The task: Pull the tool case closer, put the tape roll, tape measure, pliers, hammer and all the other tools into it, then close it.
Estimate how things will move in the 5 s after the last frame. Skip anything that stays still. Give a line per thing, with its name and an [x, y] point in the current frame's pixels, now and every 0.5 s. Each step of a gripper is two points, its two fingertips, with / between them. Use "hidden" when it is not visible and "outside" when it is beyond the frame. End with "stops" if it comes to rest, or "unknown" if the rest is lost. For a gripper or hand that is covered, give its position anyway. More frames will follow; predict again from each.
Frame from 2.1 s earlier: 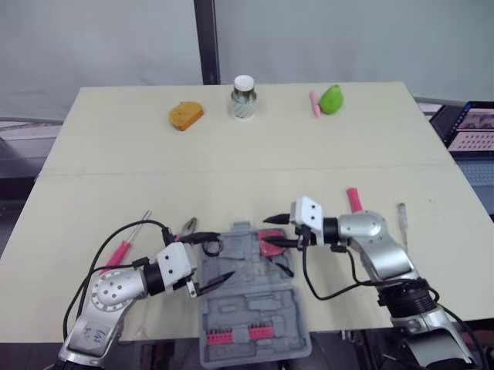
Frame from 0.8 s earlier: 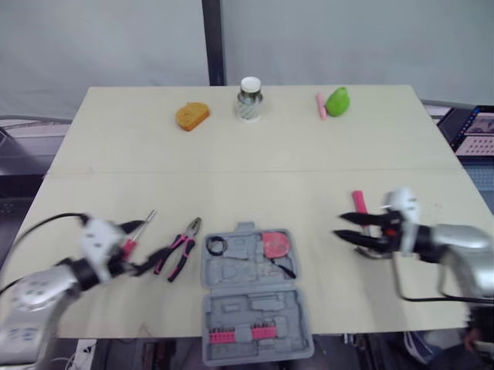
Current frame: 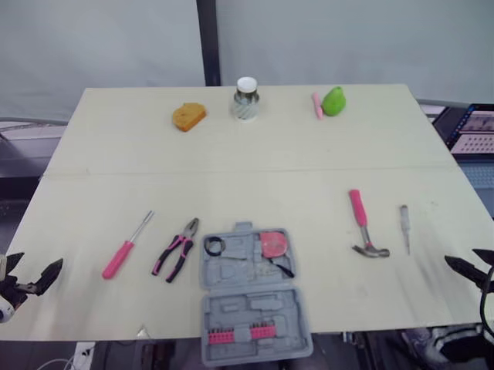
pink and black pliers: [178, 249] [178, 249] [178, 249] [182, 247] [182, 244] [203, 230] [222, 218] [222, 220] [226, 230] [236, 252] [238, 266]
left gripper: [24, 252]/[63, 258] [143, 235]/[170, 251] [163, 244]/[188, 257] [172, 237]/[196, 249] [174, 234]/[193, 240] [199, 219]/[209, 236] [220, 207]/[225, 230] [224, 210]/[228, 232] [210, 225]/[214, 252] [171, 264]/[178, 303] [153, 290]/[162, 335]
right gripper: [472, 250]/[445, 257] [340, 203]/[329, 232] [295, 199]/[290, 236] [286, 201]/[283, 241] [285, 200]/[282, 241] [253, 195]/[253, 234] [235, 197]/[238, 233] [235, 206]/[237, 232] [240, 221]/[241, 233] [253, 239]/[255, 253] [254, 254]/[255, 267]

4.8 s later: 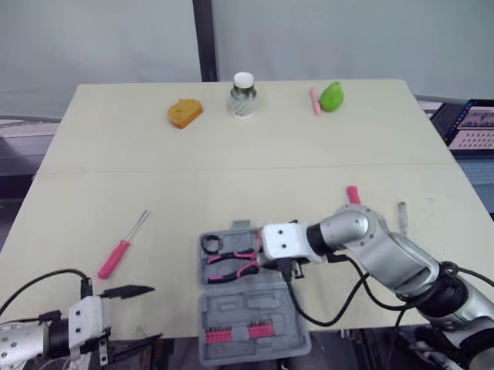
left gripper: [155, 289]/[163, 334] [151, 292]/[162, 336] [150, 290]/[163, 333] [151, 286]/[164, 329] [153, 280]/[166, 322] [156, 274]/[170, 314] [157, 271]/[171, 311] [158, 269]/[172, 307] [160, 267]/[173, 306] [164, 264]/[176, 296] [191, 290]/[194, 296]
right gripper: [257, 251]/[259, 265] [249, 258]/[250, 269] [248, 260]/[250, 270] [247, 259]/[249, 271] [240, 246]/[240, 262] [231, 230]/[230, 251] [225, 242]/[225, 255] [219, 254]/[219, 260] [225, 258]/[225, 261] [258, 245]/[258, 249] [294, 266]/[294, 269]

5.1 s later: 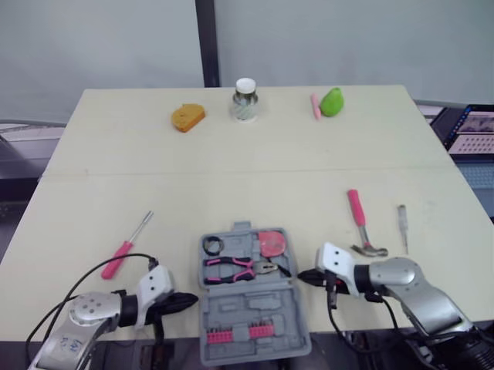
grey tool case: [252, 295] [250, 286] [250, 267] [249, 259] [249, 259] [249, 259] [248, 259] stops
pink and black pliers: [238, 271] [238, 261] [241, 244] [242, 237] [242, 237] [242, 237] [240, 237] stops
left gripper: [198, 297]/[198, 299] [207, 279]/[208, 281] [209, 259]/[211, 260] [210, 251]/[212, 252] [200, 251]/[201, 253] [152, 235]/[154, 237] [42, 246]/[71, 247] [66, 230]/[99, 238] [209, 200]/[223, 240] [278, 199]/[287, 242] [285, 200]/[294, 241]
right gripper: [297, 274]/[297, 277] [287, 274]/[287, 276] [287, 258]/[287, 261] [286, 251]/[286, 253] [296, 251]/[296, 254] [344, 236]/[343, 238] [453, 235]/[430, 238] [458, 232]/[429, 237] [418, 226]/[393, 226] [405, 222]/[381, 221] [402, 222]/[390, 222]

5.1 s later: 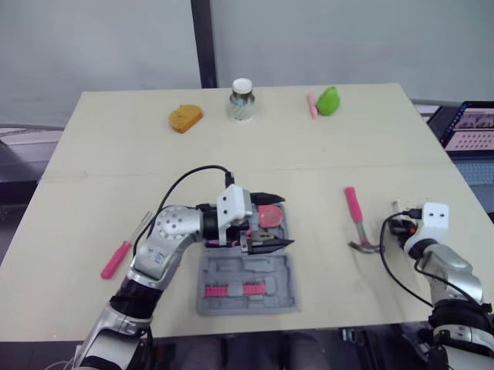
clear tester screwdriver: [401, 224] [390, 220] [297, 244] hidden hidden [235, 261] stops
left gripper: [285, 200]/[294, 240] [273, 199]/[283, 240] [183, 248]/[194, 288] [170, 267]/[185, 306] [165, 270]/[183, 310] [165, 268]/[184, 307] [164, 266]/[183, 303] [164, 265]/[183, 302] [166, 264]/[186, 300] [168, 263]/[188, 299] [170, 262]/[190, 297]
right gripper: [401, 222]/[392, 223] [392, 218]/[384, 221] [293, 238]/[292, 246] [256, 242]/[256, 249] [235, 249]/[235, 256] [231, 256]/[231, 263] stops

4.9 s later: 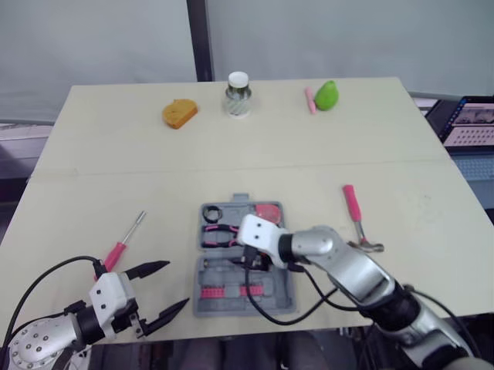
left gripper: [170, 262]/[190, 298] [170, 260]/[190, 295] [171, 257]/[190, 293] [171, 255]/[190, 291] [172, 254]/[191, 289] [143, 229]/[166, 254] [65, 238]/[99, 251] [128, 235]/[153, 260] [185, 255]/[200, 291] [201, 268]/[214, 307] [200, 267]/[213, 305]
right gripper: [229, 259]/[229, 262] [230, 259]/[230, 262] [231, 260]/[231, 263] [232, 260]/[232, 263] [232, 261]/[232, 264] [312, 227]/[309, 233] [413, 228]/[392, 238] [358, 222]/[345, 242] [273, 248]/[270, 257] [236, 262]/[236, 265] [234, 262]/[234, 265]

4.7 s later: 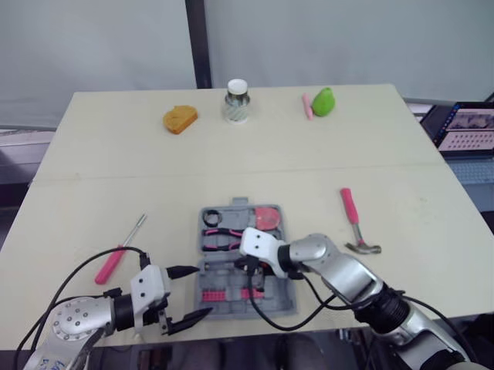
left gripper: [200, 269]/[213, 308] [200, 266]/[214, 304] [200, 264]/[214, 302] [200, 263]/[214, 302] [200, 262]/[213, 300] [200, 260]/[214, 298] [202, 258]/[215, 296] [191, 257]/[205, 293] [191, 259]/[205, 295] stops

